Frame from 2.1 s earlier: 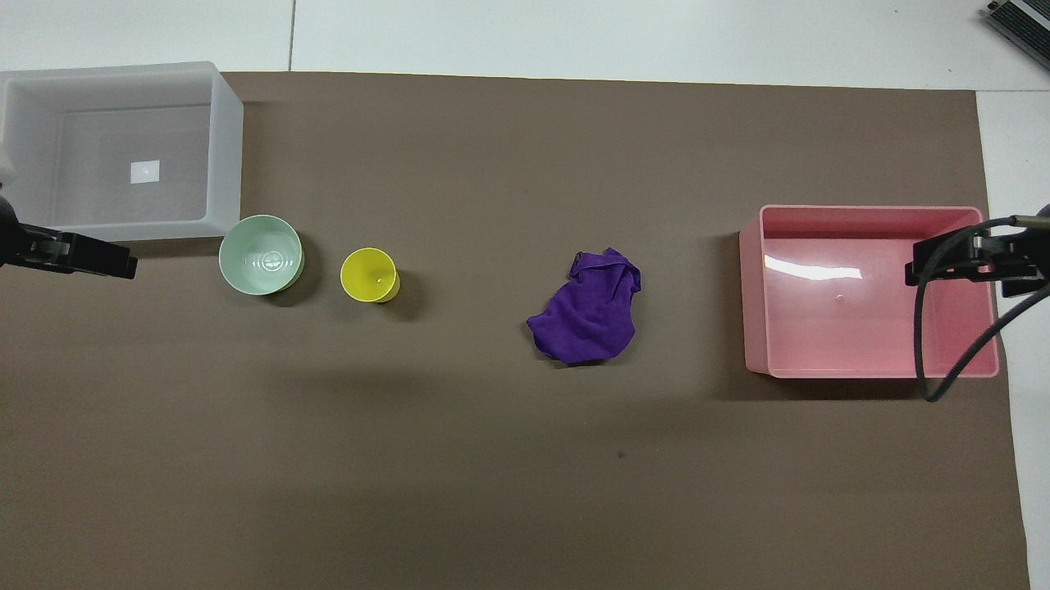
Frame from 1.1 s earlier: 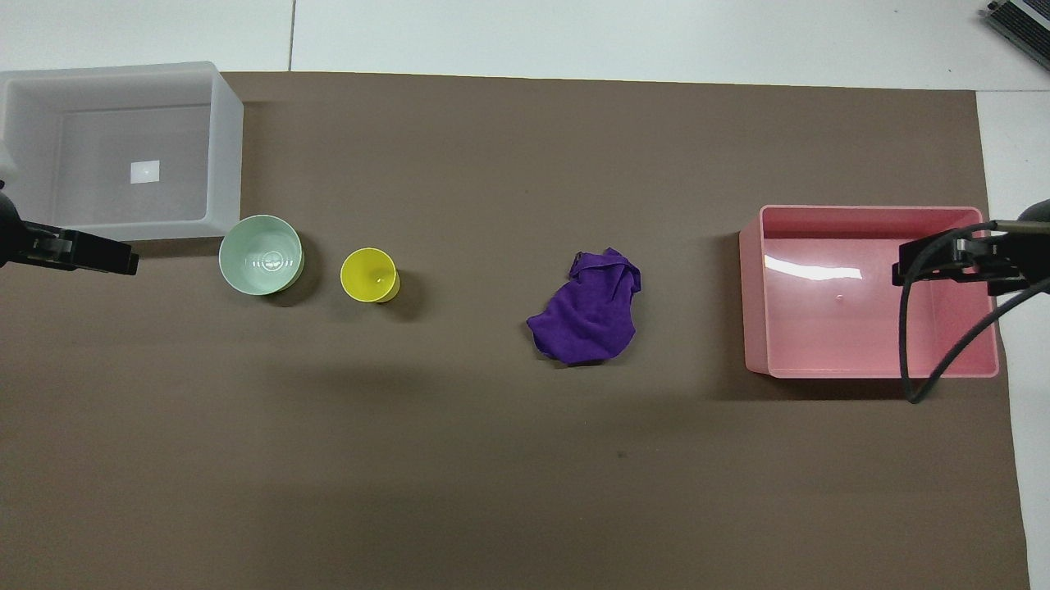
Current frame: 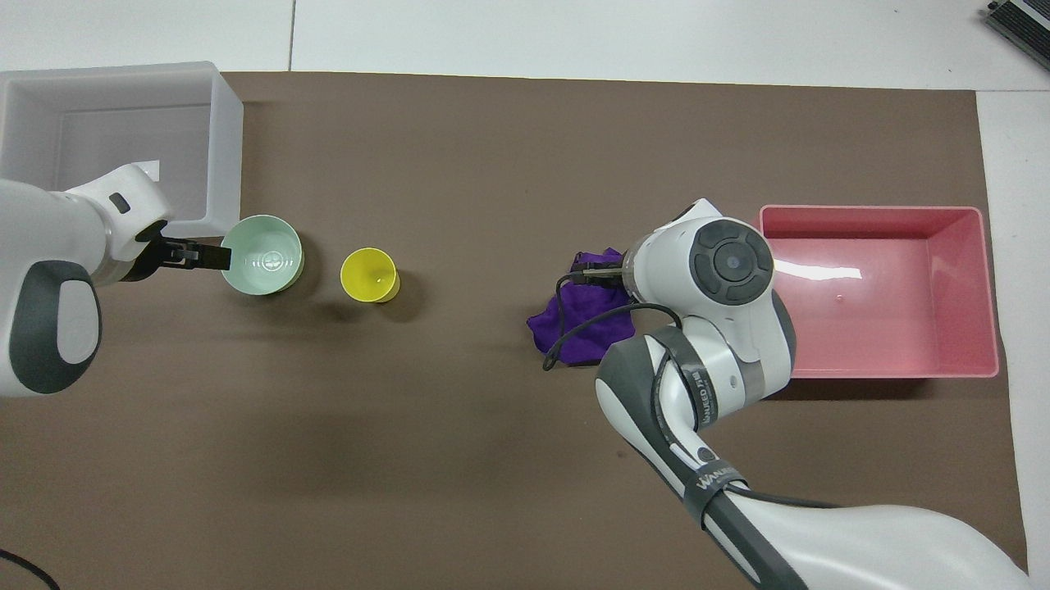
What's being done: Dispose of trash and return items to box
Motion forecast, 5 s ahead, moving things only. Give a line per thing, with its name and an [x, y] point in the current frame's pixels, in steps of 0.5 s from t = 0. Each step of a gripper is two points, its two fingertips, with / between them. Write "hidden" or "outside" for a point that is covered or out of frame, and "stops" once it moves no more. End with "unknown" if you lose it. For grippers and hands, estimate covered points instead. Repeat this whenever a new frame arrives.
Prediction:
pale green bowl: [261, 256] [261, 256] [254, 254] [243, 251] [155, 168] [113, 105] [126, 107] [151, 140] [156, 147] stops
purple cloth: [587, 310] [587, 310] [619, 301] [674, 288] [823, 275] [869, 271] [832, 294] [819, 301] stops
robot's left gripper: [221, 255]/[155, 247] [254, 253]/[196, 249] [242, 252]/[229, 252] [208, 249]/[207, 249] [120, 174]/[118, 174] [76, 108]/[74, 109] [95, 116]/[93, 116] [120, 146]/[116, 147] [132, 136]/[77, 143] [153, 181]/[86, 187] [265, 239]/[200, 238]
robot's right gripper: [651, 278]/[591, 276] [617, 300]/[577, 300] [616, 303]/[610, 303] [687, 277]/[680, 276] [839, 261]/[831, 260] [887, 257]/[880, 256] [855, 284]/[839, 284] [894, 269]/[830, 268] [886, 273]/[812, 269] [964, 268]/[874, 262] [1023, 270]/[923, 265]

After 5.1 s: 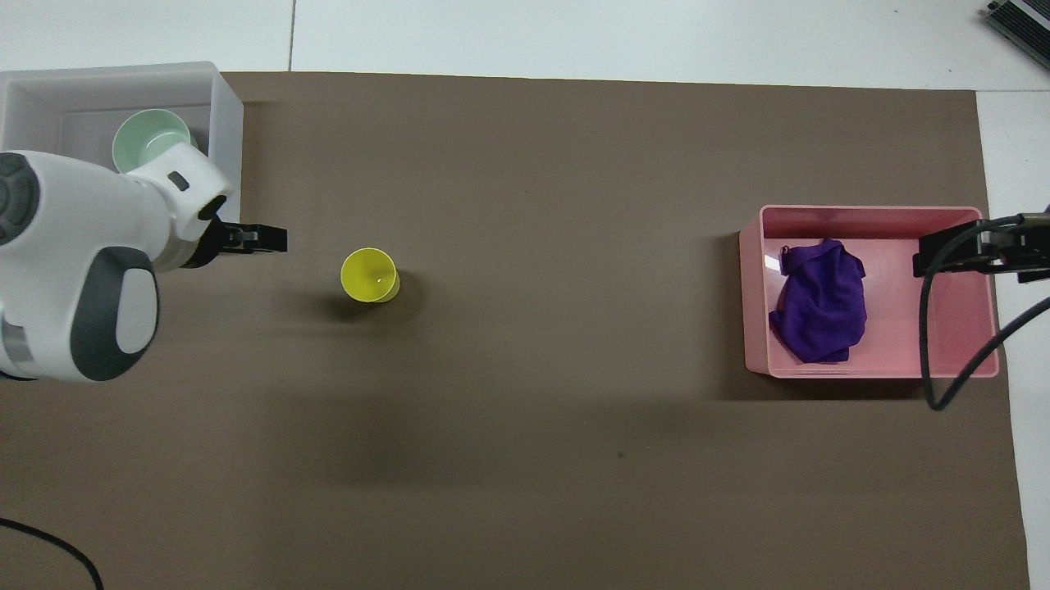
yellow cup: [371, 275] [371, 275] [371, 275] [330, 243] [220, 169] [125, 140] [106, 133] [140, 139] stops
robot's left gripper: [279, 241]/[214, 240] [357, 271]/[297, 267] [359, 273]/[338, 271] [322, 249]/[320, 249] [195, 169]/[193, 170] [69, 138]/[67, 139] [87, 134]/[85, 135] [115, 141]/[113, 142] [137, 142]/[103, 147] [139, 127]/[71, 123] [129, 188]/[53, 173]

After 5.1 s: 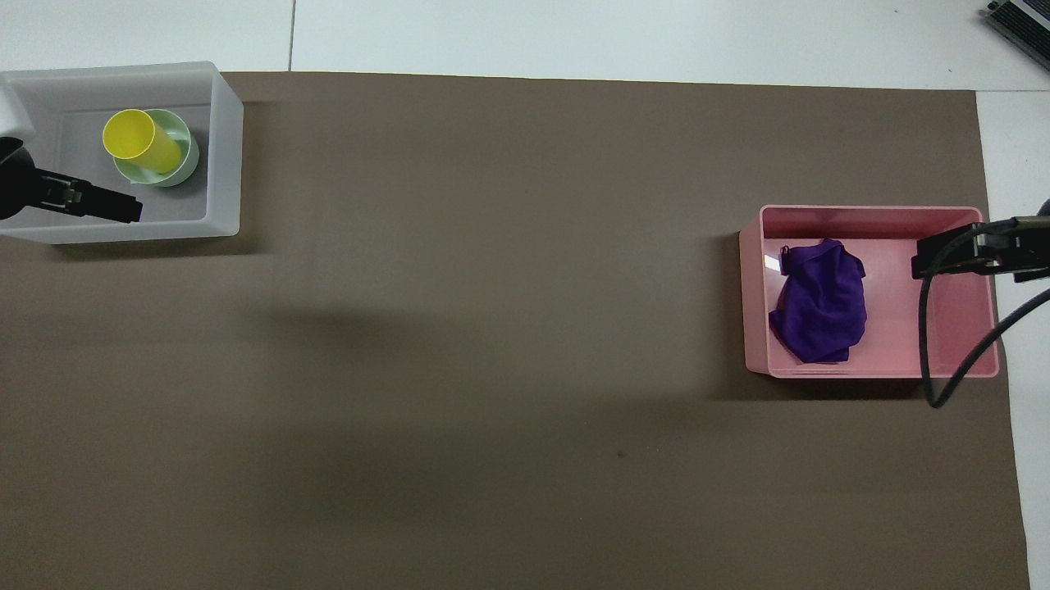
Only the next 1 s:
robot's left gripper: [129, 209]/[51, 191] [120, 240]/[37, 218] [117, 247]/[32, 232]

